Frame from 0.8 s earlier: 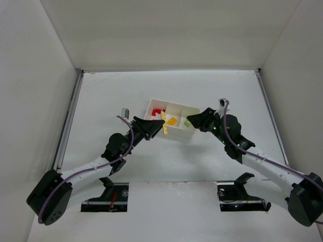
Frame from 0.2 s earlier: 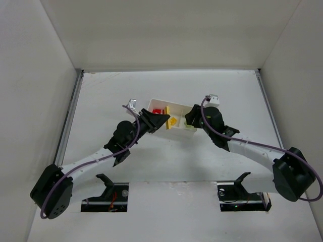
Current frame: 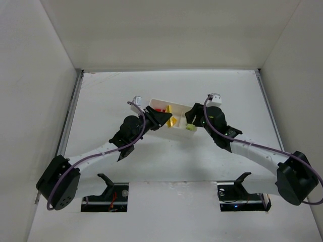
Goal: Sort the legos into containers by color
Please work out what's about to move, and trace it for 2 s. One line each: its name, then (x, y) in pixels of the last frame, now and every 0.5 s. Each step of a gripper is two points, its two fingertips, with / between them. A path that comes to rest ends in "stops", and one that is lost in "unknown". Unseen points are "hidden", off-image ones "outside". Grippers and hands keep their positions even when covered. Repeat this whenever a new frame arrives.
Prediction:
long yellow lego plate: (169, 116) (174, 114) (178, 119) stops
robot's left gripper: (168, 115)/(171, 114) (173, 110)/(179, 109) (170, 114)/(180, 114) (153, 98)/(173, 98) (114, 130)/(131, 121)
robot's right gripper: (186, 113)/(196, 114) (195, 116)/(204, 118) (195, 117)/(206, 119) (196, 117)/(210, 119) (202, 124)/(216, 127)

